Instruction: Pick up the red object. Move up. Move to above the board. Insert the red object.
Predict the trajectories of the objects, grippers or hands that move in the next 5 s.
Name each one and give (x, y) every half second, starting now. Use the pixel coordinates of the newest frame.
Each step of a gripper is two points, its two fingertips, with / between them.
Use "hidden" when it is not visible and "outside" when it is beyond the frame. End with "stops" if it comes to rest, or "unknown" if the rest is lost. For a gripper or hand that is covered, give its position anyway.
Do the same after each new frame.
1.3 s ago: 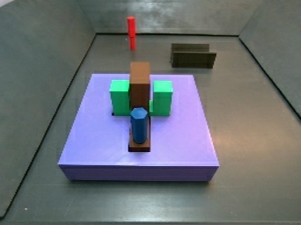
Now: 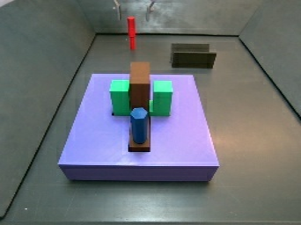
red peg: (132, 33) (132, 33) (132, 33) (132, 33) (132, 33) (133, 31) (134, 30) (134, 16) hidden hidden hidden
gripper: (146, 19)/(120, 19) (145, 26)/(120, 25) (144, 28)/(119, 26) (139, 29)/(123, 28) (138, 29)/(126, 28) (139, 28)/(127, 28) (139, 27)/(127, 26) (139, 10)/(126, 9) outside outside outside

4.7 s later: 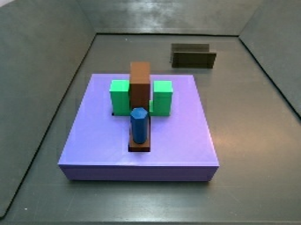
red peg: hidden hidden hidden hidden (138, 0) (144, 3) (152, 24) (151, 39) (146, 49) (144, 56) (142, 62)
gripper: outside outside outside outside outside outside (165, 16)/(142, 14) (163, 37)/(143, 34) (156, 43)/(136, 40) (154, 49)/(135, 47) (152, 55)/(133, 52)

